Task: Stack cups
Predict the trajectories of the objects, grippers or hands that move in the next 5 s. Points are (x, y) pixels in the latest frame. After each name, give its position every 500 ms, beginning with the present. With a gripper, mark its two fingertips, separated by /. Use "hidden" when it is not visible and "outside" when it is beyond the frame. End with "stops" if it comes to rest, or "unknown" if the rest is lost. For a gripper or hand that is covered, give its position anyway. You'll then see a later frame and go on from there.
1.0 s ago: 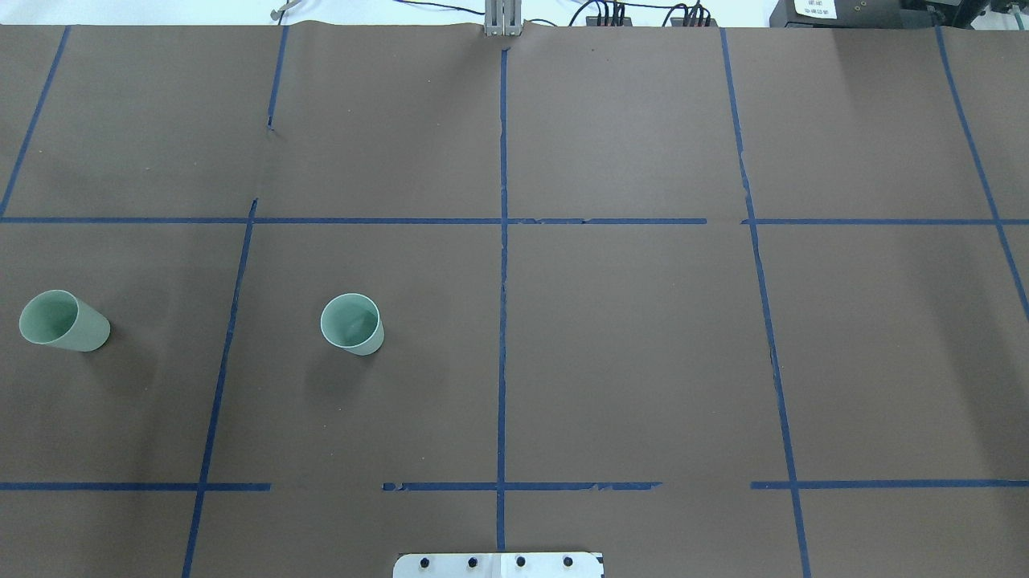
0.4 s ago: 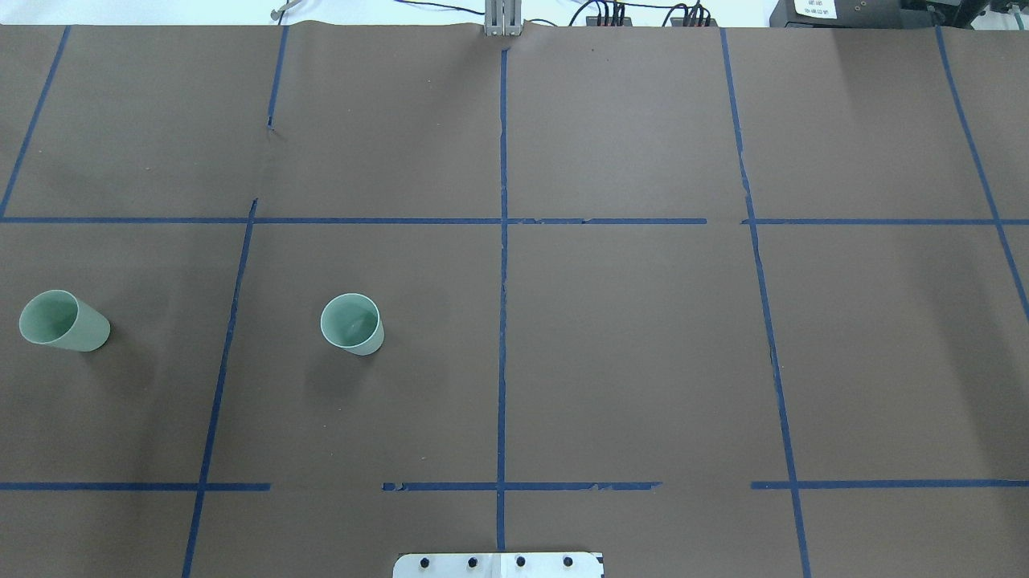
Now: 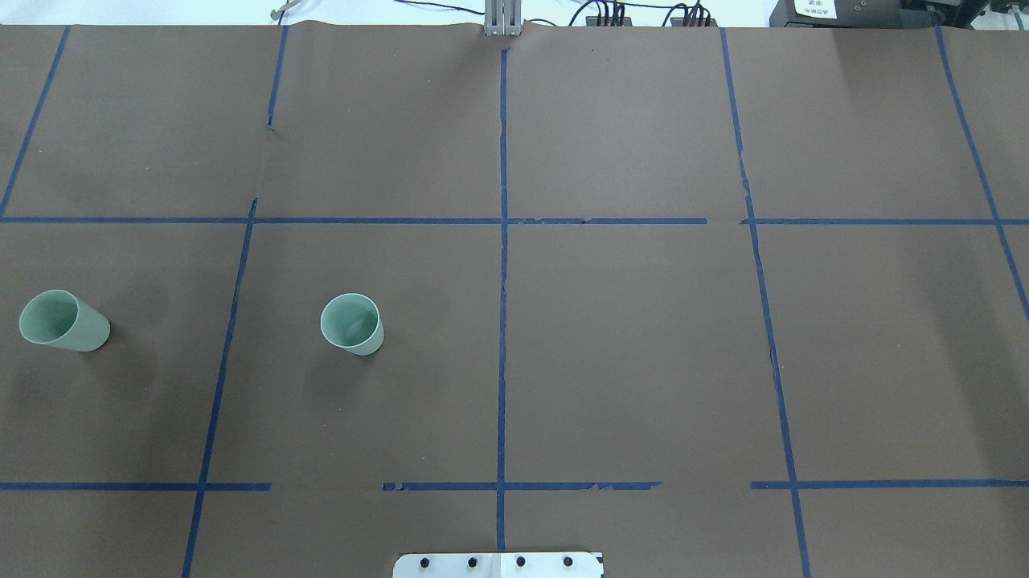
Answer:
pale green cup: (64, 321) (64, 321) (64, 321) (64, 321) (64, 321) (68, 316) (91, 287) (200, 240) (291, 255) (326, 284) (336, 295)
black robot gripper: outside outside (40, 281)/(24, 279) (44, 303)/(26, 301) (41, 319)/(24, 318) (37, 313)/(26, 313) (61, 287)/(49, 285) (168, 240)/(158, 240) (263, 257)/(253, 258) (300, 290)/(291, 292) (311, 300)/(301, 302)

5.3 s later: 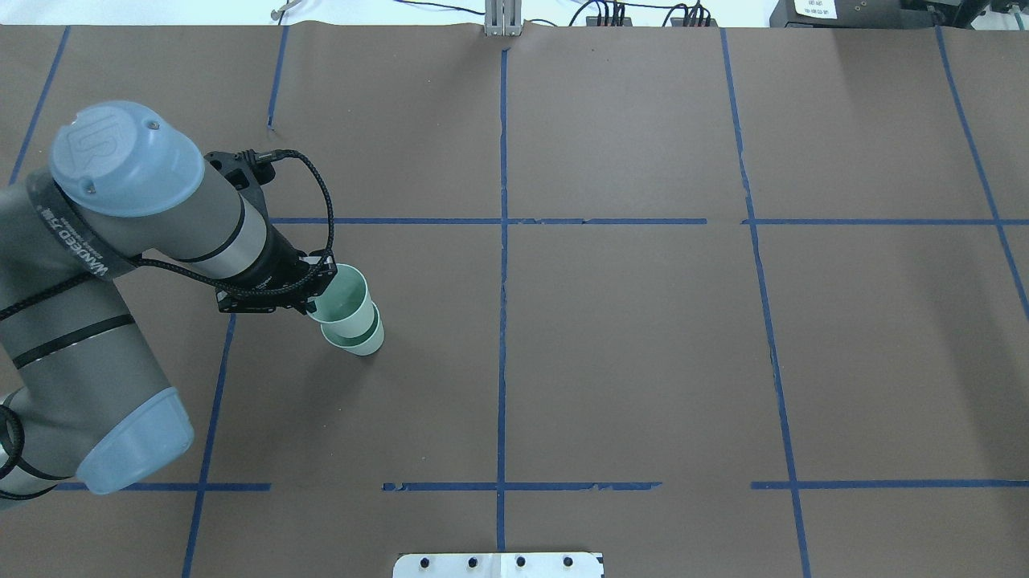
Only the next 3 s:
black robot gripper: (317, 305)/(307, 307) (328, 290)/(284, 307) (331, 276)/(254, 305) (201, 265)/(123, 273) outside outside outside

